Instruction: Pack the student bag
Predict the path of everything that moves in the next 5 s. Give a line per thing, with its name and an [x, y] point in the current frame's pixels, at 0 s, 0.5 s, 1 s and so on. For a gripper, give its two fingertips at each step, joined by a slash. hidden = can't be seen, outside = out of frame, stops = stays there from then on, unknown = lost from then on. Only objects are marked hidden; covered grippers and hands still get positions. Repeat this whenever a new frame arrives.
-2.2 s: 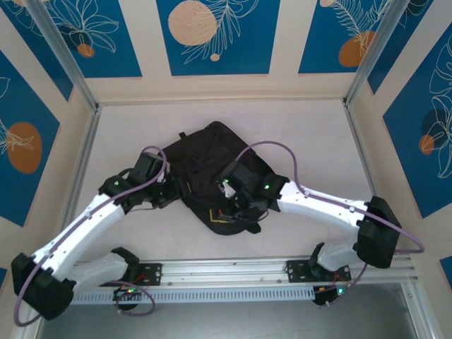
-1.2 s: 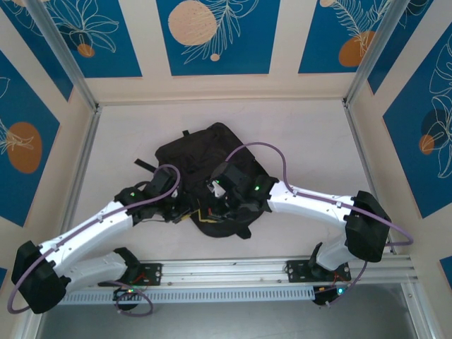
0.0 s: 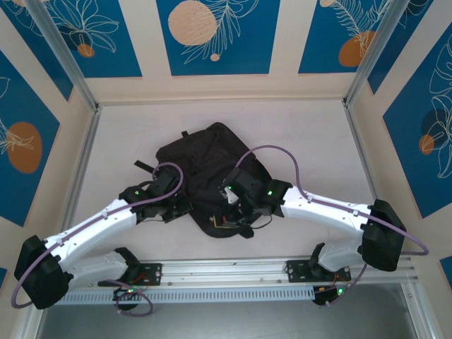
black backpack: [215, 178] [216, 178] [216, 178] [216, 178] [214, 177] [212, 177] [207, 178] stops
left gripper: [191, 203]/[192, 208] [202, 201]/[203, 206] [205, 201]/[208, 209] [202, 204]/[205, 210] [197, 200]/[198, 205] [186, 195]/[187, 200] [177, 192]/[178, 198] [176, 197]/[176, 204] [175, 202]/[175, 210] stops
right gripper: [215, 224]/[214, 218] [219, 223]/[218, 216] [219, 222]/[217, 215] [221, 221]/[219, 214] [215, 215]/[213, 209] [197, 214]/[194, 207] [187, 222]/[185, 215] [185, 223]/[183, 216] [183, 223]/[181, 216] stops

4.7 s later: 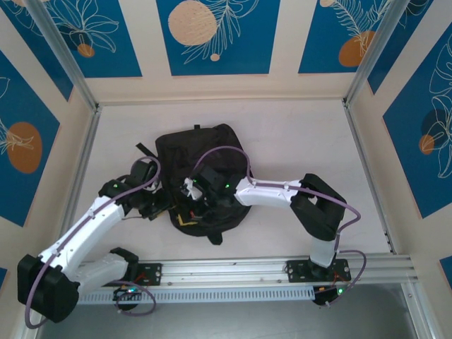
black backpack: [205, 179] [205, 179] [204, 179] [204, 179] [202, 178] [200, 177] [199, 177] [199, 176] [198, 176] [197, 173] [196, 171]
left gripper: [173, 196]/[176, 206] [177, 202]/[179, 211] [173, 203]/[175, 210] [170, 203]/[172, 209] [167, 200]/[168, 206] [163, 195]/[165, 200] [167, 199]/[169, 207] [172, 206]/[174, 214] [168, 208]/[170, 212] [164, 200]/[165, 205] [165, 196]/[168, 204]
right gripper: [181, 223]/[179, 216] [181, 223]/[179, 216] [192, 225]/[190, 219] [203, 227]/[201, 221] [205, 226]/[203, 220] [199, 222]/[198, 216] [198, 221]/[196, 215] [198, 221]/[197, 215] [207, 222]/[206, 217] [213, 218]/[212, 213] [204, 218]/[202, 212]

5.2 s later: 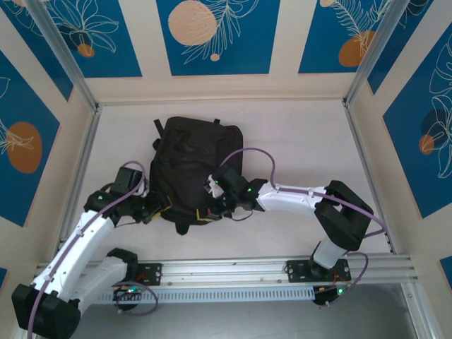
black backpack: [196, 171] [196, 171] [194, 169] [192, 168] [191, 168] [191, 168] [191, 167] [189, 169] [199, 173] [209, 177] [219, 180]
left gripper: [167, 196]/[172, 206] [171, 204]/[174, 212] [167, 206]/[169, 211] [168, 204]/[171, 210] [175, 202]/[180, 212] [180, 203]/[184, 213] [178, 208]/[180, 212] [172, 211]/[174, 215] [190, 216]/[190, 221] [207, 221]/[206, 226] [225, 226]/[222, 232]
right gripper: [198, 218]/[197, 211] [198, 218]/[197, 211] [201, 216]/[200, 210] [202, 216]/[202, 210] [201, 217]/[200, 211] [199, 215]/[198, 210] [203, 214]/[203, 208] [222, 198]/[222, 194] [238, 194]/[238, 190] [253, 190]/[253, 186] [268, 185]/[268, 182]

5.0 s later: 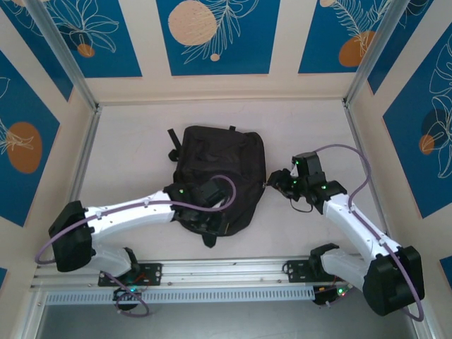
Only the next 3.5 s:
left gripper: [225, 226]/[222, 232] [236, 215]/[232, 225] [189, 170]/[196, 174] [136, 167]/[166, 168] [122, 171]/[158, 171] [128, 169]/[161, 169] stops
right gripper: [268, 185]/[268, 182] [266, 172]/[268, 165] [265, 162]/[268, 153] [279, 169]/[281, 158] [284, 172]/[286, 161] [280, 171]/[283, 159] stops

